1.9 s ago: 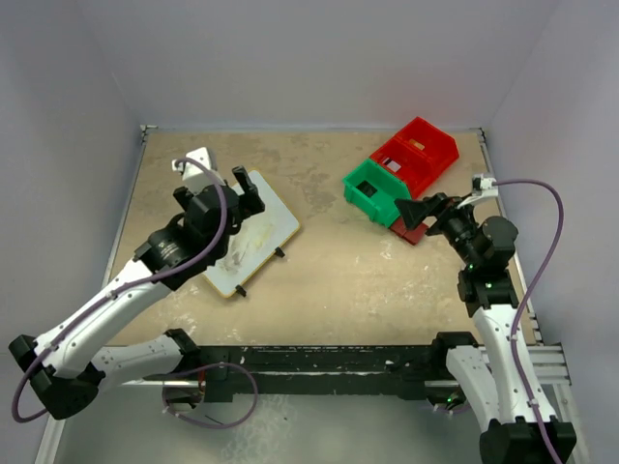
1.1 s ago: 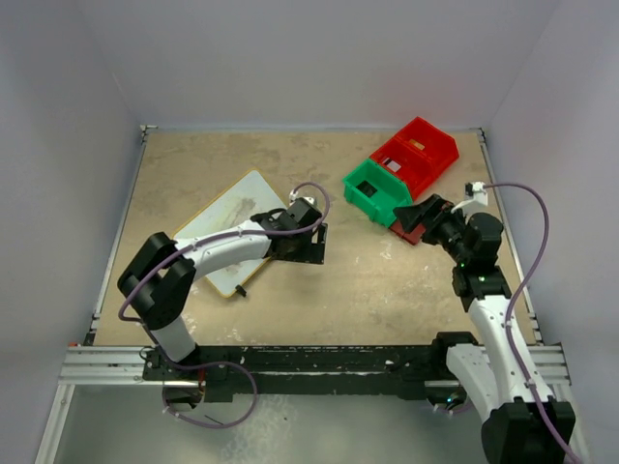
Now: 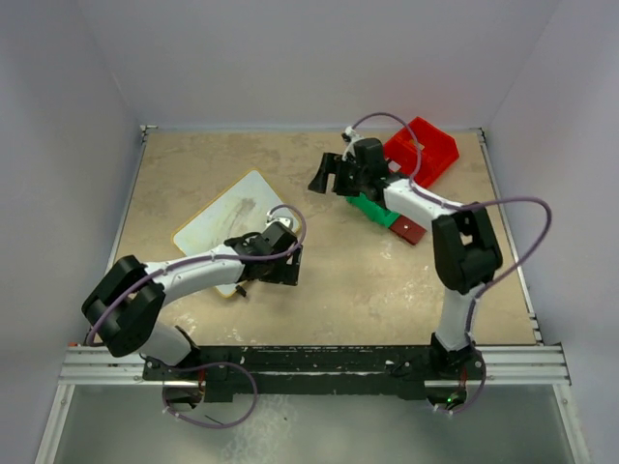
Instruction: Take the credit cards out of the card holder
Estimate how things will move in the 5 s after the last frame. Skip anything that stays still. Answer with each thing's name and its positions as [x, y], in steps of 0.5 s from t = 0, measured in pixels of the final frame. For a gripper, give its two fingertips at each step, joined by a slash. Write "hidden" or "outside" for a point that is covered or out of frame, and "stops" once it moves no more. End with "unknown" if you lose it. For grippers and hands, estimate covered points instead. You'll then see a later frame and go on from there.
yellow-framed whiteboard: [238, 233] [238, 233] [230, 240] [223, 240] [206, 231] [186, 224] [181, 224] [156, 222] [147, 222] stops
robot's left gripper: [265, 275]/[294, 279] [273, 275]/[300, 279] [273, 275]/[300, 279] [262, 272]/[290, 275] [244, 253]/[272, 252] [223, 246]/[250, 240] [224, 249]/[250, 241] [192, 252]/[216, 238] [185, 255]/[209, 240] [200, 248]/[224, 233] [198, 230]/[225, 221]
robot's right gripper: [310, 187]/[332, 189] [285, 205]/[307, 201] [279, 212]/[300, 206] [309, 192]/[339, 190] [336, 205]/[367, 206] [351, 201]/[384, 205] [352, 205]/[385, 209] [354, 211]/[386, 215] [369, 205]/[401, 211] [354, 202]/[383, 202] [343, 209]/[369, 206]

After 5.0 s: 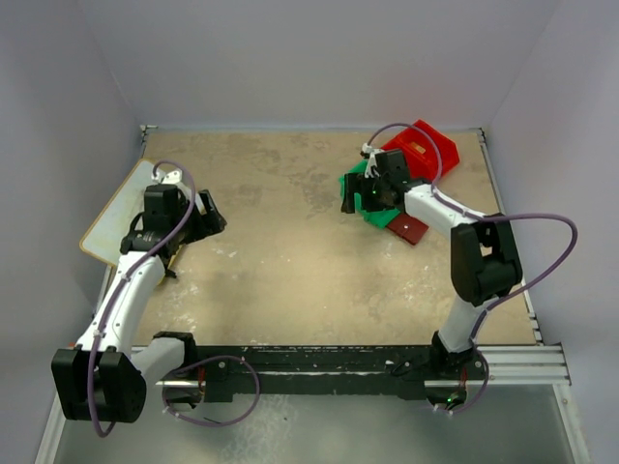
joined green and red bins: [399, 174] [383, 188] [356, 198] [326, 205] [318, 207] [316, 208] [313, 209] stops
dark red card holder: [408, 229] [405, 230] [405, 231] [407, 233] [407, 233] [407, 233] [407, 233] [407, 233] [407, 233] [384, 258] [348, 283]
robot's left gripper: [198, 231]/[225, 222] [196, 233]/[224, 226] [188, 232]/[216, 223] [183, 232]/[212, 223] [174, 233]/[204, 222] [182, 235]/[212, 225] stops
robot's right gripper: [342, 209]/[368, 207] [312, 224]/[337, 220] [277, 226]/[301, 222] [243, 231]/[267, 227] [241, 214]/[267, 209] [365, 171]/[395, 178] [354, 198]/[380, 201] [372, 194]/[401, 202] [404, 210]/[429, 219] [394, 242]/[413, 248] [333, 267]/[355, 268]

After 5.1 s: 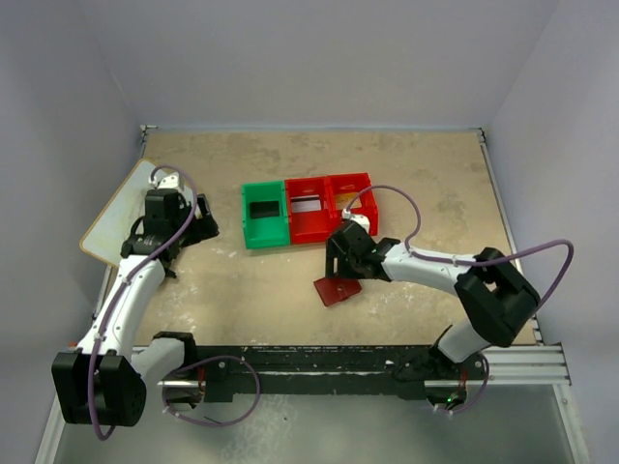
dark red card holder: [338, 289] [336, 287] [330, 282] [324, 281] [322, 282] [322, 281] [318, 281] stops
robot's left gripper: [188, 235]/[217, 226] [260, 240]/[285, 242] [295, 263]/[317, 267] [302, 273]/[318, 275] [304, 278]/[316, 278] [303, 281]/[313, 282] [303, 282]/[312, 282] [303, 282]/[309, 282] stops
robot's right gripper: [329, 271]/[353, 271] [345, 289]/[367, 298] [339, 273]/[352, 280] [329, 266]/[343, 268] [322, 271]/[342, 274] [326, 269]/[343, 272] [323, 277]/[333, 278] [317, 276]/[333, 277] [316, 275]/[329, 276] [320, 275]/[326, 275] [317, 273]/[333, 275]

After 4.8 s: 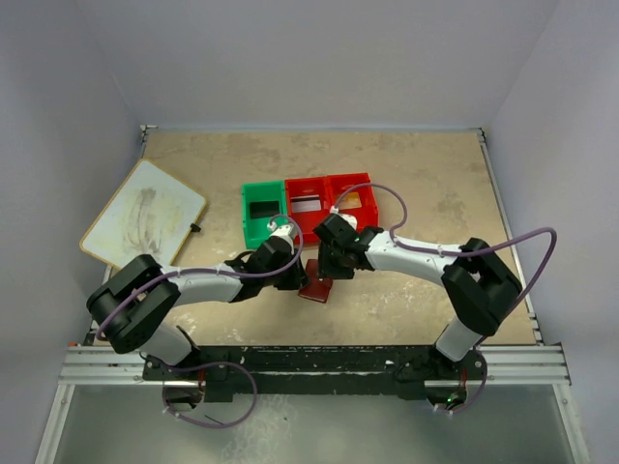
dark red card holder: [316, 280] [316, 280] [316, 280] [316, 280] [315, 279] [314, 279] [312, 280] [311, 278] [299, 272] [300, 272] [308, 275]
robot's left gripper: [303, 281]/[307, 281] [303, 281]/[307, 281] [303, 281]/[307, 280] [302, 280]/[307, 280] [302, 280]/[306, 279] [300, 279]/[305, 279] [297, 279]/[301, 279] [282, 268]/[295, 267] [259, 253]/[280, 249] [264, 266]/[284, 263] [284, 267]/[304, 267]
robot's right gripper: [319, 275]/[333, 276] [312, 272]/[325, 273] [320, 274]/[322, 274] [321, 280]/[321, 280] [336, 287]/[346, 288] [334, 283]/[339, 283] [334, 286]/[334, 286] [331, 277]/[331, 277] [312, 263]/[312, 263] [317, 264]/[317, 264] [340, 281]/[340, 281]

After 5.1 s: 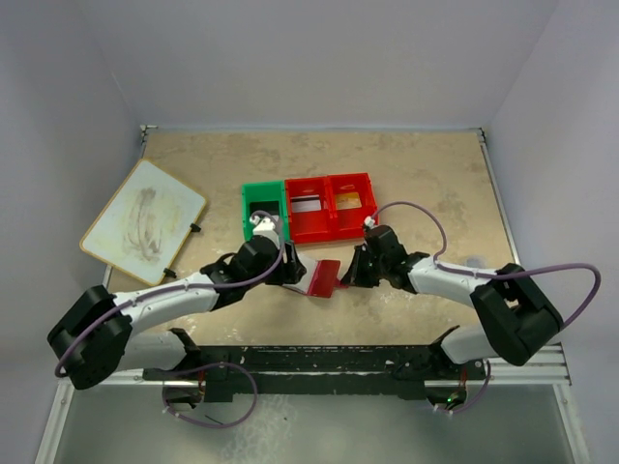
robot's left gripper: [285, 269]/[305, 270] [302, 278]/[316, 279] [323, 277]/[335, 278] [326, 291]/[333, 292] [313, 282]/[324, 285] [289, 278]/[307, 280] [291, 278]/[309, 280] [297, 279]/[315, 281] [319, 283]/[334, 285] [326, 289]/[338, 292] [298, 264]/[318, 268]
robot's right gripper: [342, 281]/[342, 281] [346, 280]/[346, 280] [345, 269]/[350, 270] [337, 258]/[339, 259] [329, 272]/[330, 272] [329, 272]/[330, 272] [329, 271]/[330, 272] [330, 271]/[330, 271] [335, 269]/[336, 269] [333, 256]/[334, 256] [332, 271]/[332, 271]

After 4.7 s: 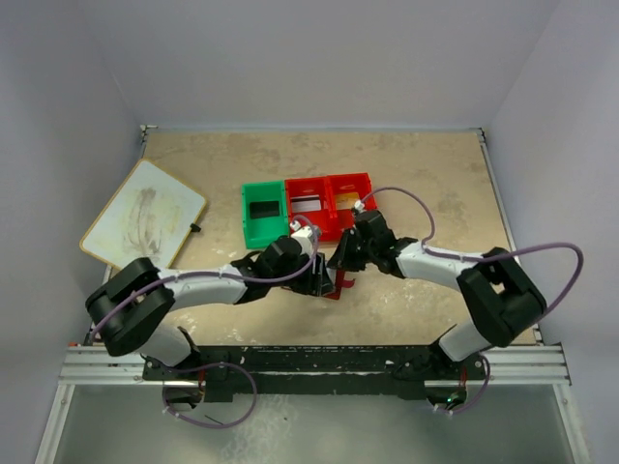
robot's left gripper: [321, 285]/[334, 288] [290, 269]/[310, 272] [294, 278]/[312, 281] [295, 278]/[312, 279] [302, 276]/[316, 277] [305, 280]/[318, 281] [306, 280]/[318, 282] [302, 281]/[316, 283] [298, 277]/[313, 279] [277, 259]/[297, 259] [284, 268]/[302, 268]
robot's right gripper: [328, 264]/[329, 264] [332, 271]/[333, 271] [332, 271]/[332, 271] [331, 271]/[332, 271] [323, 267]/[328, 268] [321, 261]/[330, 264] [320, 261]/[331, 263] [339, 271]/[348, 272] [340, 260]/[349, 261] [328, 251]/[338, 253] [311, 272]/[316, 274]

